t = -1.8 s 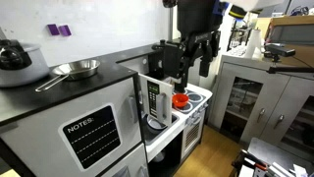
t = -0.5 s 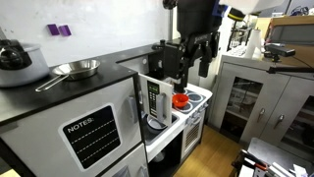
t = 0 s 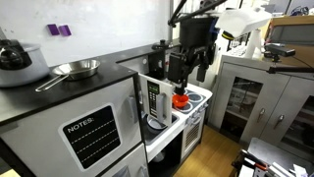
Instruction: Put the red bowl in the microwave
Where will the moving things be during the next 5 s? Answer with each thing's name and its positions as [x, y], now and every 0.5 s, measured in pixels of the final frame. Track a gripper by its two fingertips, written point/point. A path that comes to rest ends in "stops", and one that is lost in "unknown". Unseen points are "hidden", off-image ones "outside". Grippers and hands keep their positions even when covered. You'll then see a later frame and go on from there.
gripper: [198, 80]/[180, 92] [211, 82]/[196, 91] [228, 88]/[214, 96] [232, 89]/[217, 94] [232, 89]/[217, 94] [232, 89]/[217, 94] [229, 88]/[216, 94] [218, 88]/[207, 93] [207, 85]/[197, 90] [199, 85]/[189, 90] [197, 91]/[185, 94]

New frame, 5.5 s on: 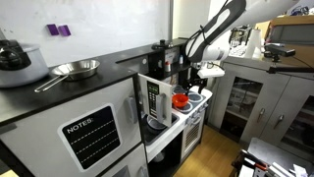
gripper: [199, 93]/[187, 95] [199, 93]/[187, 95] [199, 93]/[187, 95] [199, 93]/[187, 95] [200, 93]/[188, 95] [200, 95]/[187, 95] [200, 96]/[188, 95] [196, 95]/[184, 94] [193, 96]/[181, 95] [192, 98]/[181, 96] [189, 99]/[183, 98]

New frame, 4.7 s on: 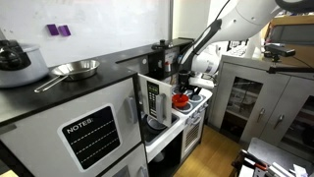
red bowl: [180, 100] [180, 100] [179, 99] [180, 100] [184, 102] [187, 102] [185, 101] stops
gripper: [191, 98]/[181, 97] [188, 98]/[184, 98] [187, 98]/[186, 98] [189, 99]/[188, 99] [194, 101]/[193, 101] [197, 100]/[195, 100] stops

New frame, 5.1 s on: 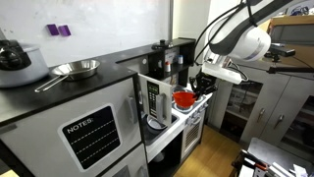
red bowl: [184, 99] [184, 99] [183, 96] [182, 92] [179, 88] [171, 82] [163, 77] [159, 75] [156, 75] [153, 75] [151, 75]
gripper: [196, 99]/[195, 99] [196, 99]/[195, 99] [194, 98]/[193, 98] [192, 94]/[191, 93] [192, 89]/[191, 88] [187, 81]/[186, 80] [176, 76]/[175, 76] [169, 76]/[168, 75] [166, 77]/[165, 77] [164, 76]/[163, 76] [162, 75]/[161, 74]

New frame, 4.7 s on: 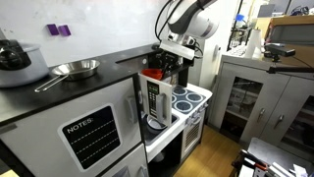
gripper: [163, 75]/[162, 75] [161, 75]/[160, 74] [160, 75]/[158, 74] [159, 75]/[158, 74] [162, 77]/[153, 74] [164, 79]/[149, 73] [162, 78]/[148, 69] [164, 81]/[150, 69] [177, 94]/[162, 82] [182, 101]/[167, 91] [187, 102]/[171, 98]

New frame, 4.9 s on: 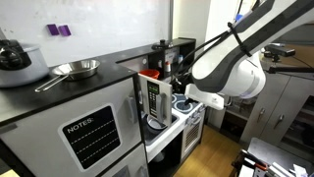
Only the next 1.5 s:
gripper: [185, 102]/[169, 96] [193, 101]/[178, 99] [201, 99]/[188, 102] [206, 96]/[194, 101]

